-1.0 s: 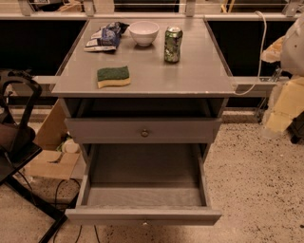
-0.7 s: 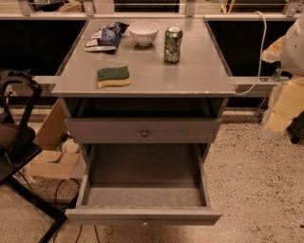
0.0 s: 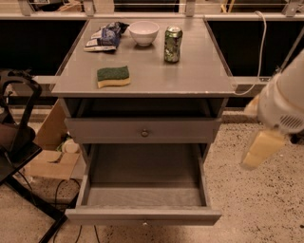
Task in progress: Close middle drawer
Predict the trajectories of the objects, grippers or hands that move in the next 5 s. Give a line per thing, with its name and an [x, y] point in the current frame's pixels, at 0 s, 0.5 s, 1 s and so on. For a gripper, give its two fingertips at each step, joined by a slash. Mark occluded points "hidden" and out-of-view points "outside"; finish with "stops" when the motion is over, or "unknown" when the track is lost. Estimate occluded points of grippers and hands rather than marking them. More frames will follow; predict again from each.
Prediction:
grey wooden drawer with round knob: [144, 186] [144, 186] [144, 186] [144, 186] [144, 186] [144, 186] [144, 186] [144, 186] [144, 185] [144, 181] [144, 176]
robot gripper: [246, 112]/[245, 166] [231, 169]/[232, 192] [225, 209]/[227, 214] [216, 215]/[217, 220] [207, 222]/[208, 226] [196, 229]/[197, 233] [183, 232]/[185, 235] [176, 231]/[178, 234] [176, 230]/[178, 233] [174, 221]/[175, 224] [170, 209]/[171, 212]

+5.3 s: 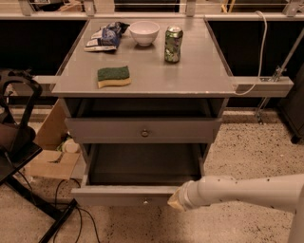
grey wooden drawer with round knob: [144, 173] [145, 169] [145, 166] [145, 162] [145, 160] [145, 160] [145, 157] [145, 154] stops
robot gripper: [168, 201]/[169, 204] [164, 189]/[164, 192] [163, 185]/[164, 187] [161, 179]/[162, 181] [157, 171]/[158, 174] [157, 171]/[158, 173] [162, 166]/[156, 178] [169, 158]/[153, 186] [170, 159]/[154, 185] [167, 165]/[159, 180] [164, 171]/[163, 176]

